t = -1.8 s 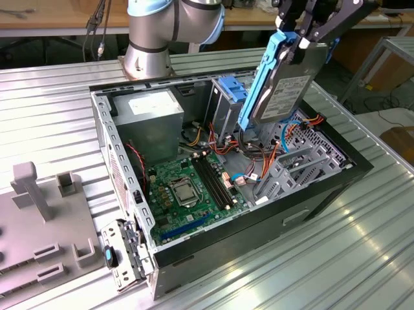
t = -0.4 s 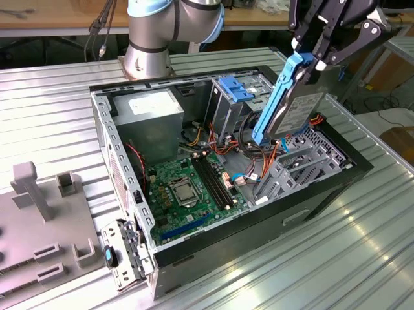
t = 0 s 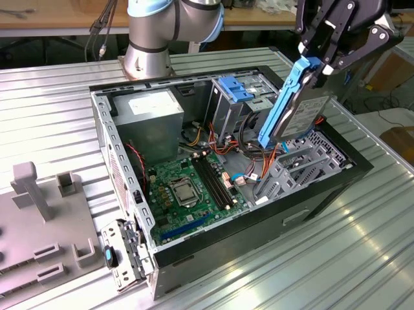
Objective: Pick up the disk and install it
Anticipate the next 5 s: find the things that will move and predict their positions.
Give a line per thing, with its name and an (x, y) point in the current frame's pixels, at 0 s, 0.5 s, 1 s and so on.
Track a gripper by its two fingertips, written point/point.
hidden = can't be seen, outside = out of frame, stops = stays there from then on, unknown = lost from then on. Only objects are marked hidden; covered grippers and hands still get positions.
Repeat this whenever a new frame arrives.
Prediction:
hard disk in blue caddy: (308, 99) (313, 101) (316, 104) (318, 107) (320, 110) (324, 113) (327, 116) (330, 119) (330, 122) stops
gripper: (300, 74)/(313, 85) (308, 75)/(321, 87) (311, 78)/(324, 90) (313, 82)/(326, 93) (315, 85)/(328, 97) (319, 88)/(332, 100) (323, 92)/(336, 104) (325, 95)/(338, 106) (325, 98)/(337, 109) stops

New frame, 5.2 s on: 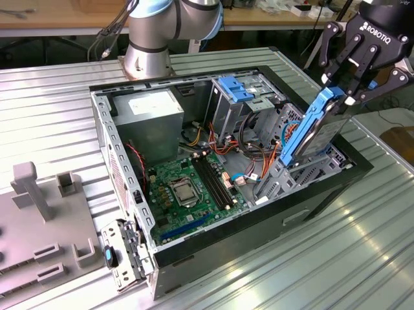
hard disk in blue caddy: (330, 125) (329, 126) (328, 127) (327, 129) (325, 130) (324, 132) (322, 134) (321, 135) (320, 136) stops
gripper: (324, 101)/(337, 113) (324, 102)/(336, 114) (323, 103)/(335, 115) (321, 105)/(334, 117) (320, 107)/(332, 119) (319, 109)/(331, 121) (317, 112)/(329, 123) (316, 114)/(328, 125) stops

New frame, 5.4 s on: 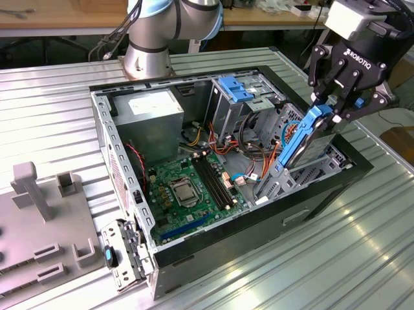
hard disk in blue caddy: (318, 138) (318, 138) (316, 140) (315, 142) (313, 144) (311, 146) (310, 148) (309, 150) (308, 151) (307, 152) (305, 154)
gripper: (314, 117)/(326, 128) (314, 117)/(325, 129) (312, 119)/(323, 131) (311, 121)/(322, 133) (309, 124)/(320, 135) (307, 126)/(318, 138) (306, 128)/(316, 140) (305, 130)/(315, 141) (303, 132)/(314, 143) (302, 134)/(312, 145) (301, 136)/(311, 147)

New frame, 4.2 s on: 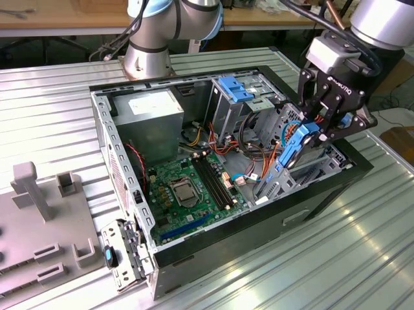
hard disk in blue caddy: (307, 152) (306, 153) (305, 154) (303, 156) (302, 157) (301, 158) (300, 160) stops
gripper: (303, 133)/(313, 144) (302, 134)/(312, 146) (300, 137)/(310, 148) (299, 139)/(309, 150) (298, 140)/(307, 152) (297, 142)/(306, 153) (295, 144)/(305, 155) (294, 145)/(304, 156) stops

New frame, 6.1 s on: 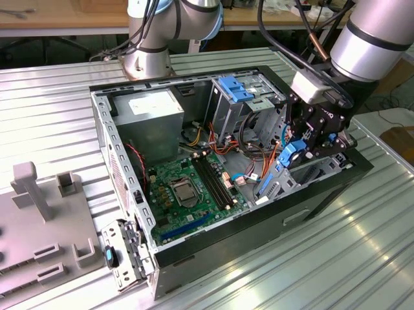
hard disk in blue caddy: (297, 163) (295, 165) (294, 168) (292, 170) (290, 172) stops
gripper: (292, 149)/(301, 160) (291, 148)/(302, 161) (291, 147)/(302, 161) (292, 147)/(303, 161) (293, 146)/(304, 160) (296, 148)/(302, 156) (299, 152)/(299, 152) stops

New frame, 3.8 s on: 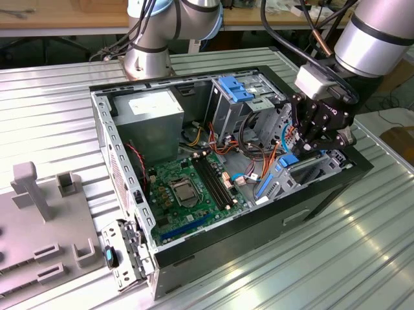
gripper: (299, 152)/(299, 152) (299, 152)/(299, 152) (300, 152)/(300, 152) (304, 150)/(304, 150) (307, 149)/(307, 149) (316, 141)/(316, 141) (317, 140)/(317, 140) (317, 139)/(317, 140) (321, 138)/(321, 138) (324, 136)/(324, 136) (323, 134)/(324, 134)

